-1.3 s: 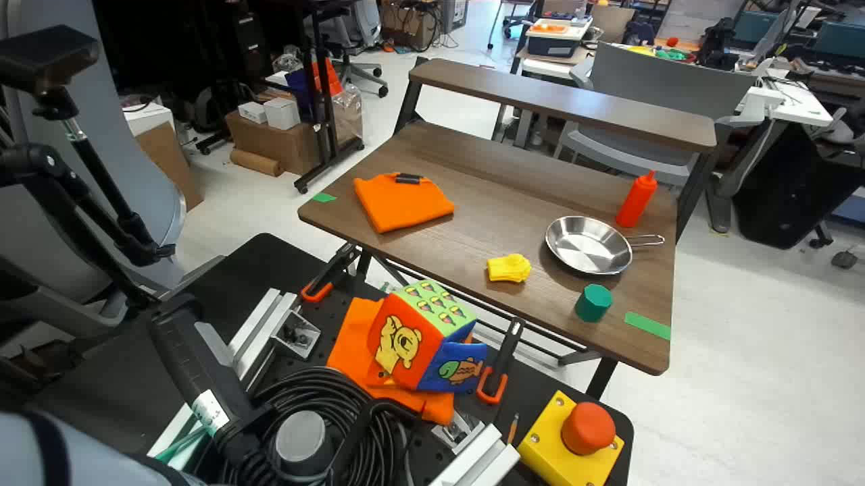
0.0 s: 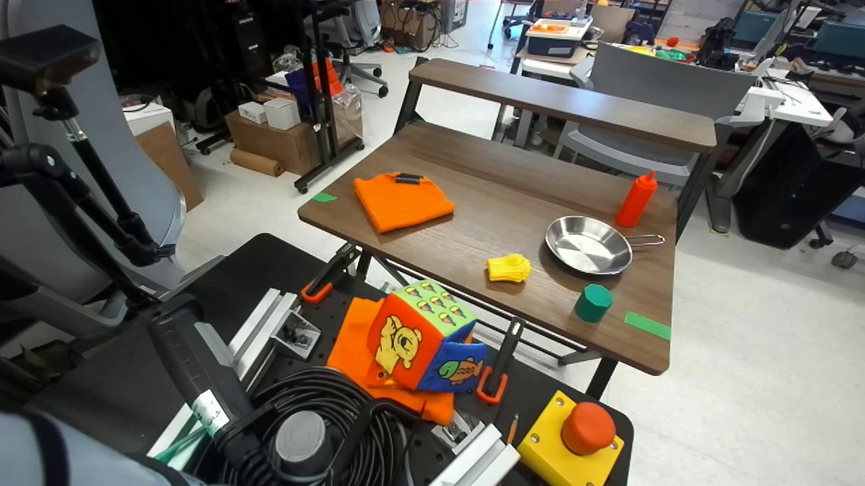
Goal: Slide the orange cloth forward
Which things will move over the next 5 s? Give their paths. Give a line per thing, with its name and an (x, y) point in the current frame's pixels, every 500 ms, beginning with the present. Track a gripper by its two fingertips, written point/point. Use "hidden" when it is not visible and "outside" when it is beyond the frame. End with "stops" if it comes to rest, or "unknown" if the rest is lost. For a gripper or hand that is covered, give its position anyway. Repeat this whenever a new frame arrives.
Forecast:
folded orange cloth: (403, 201) (403, 201) (403, 201) (403, 201) (403, 201) (403, 201) (403, 201) (423, 191) (472, 181) (470, 176) (464, 173)
gripper: outside (388, 49)/(319, 49) (414, 117)/(359, 107) (418, 160)/(371, 147) (423, 190)/(381, 175) (422, 203)/(383, 188) (413, 211)/(377, 197) (430, 205)/(397, 192) (480, 192)/(449, 180) (483, 184)/(452, 176) (476, 152)/(435, 150)

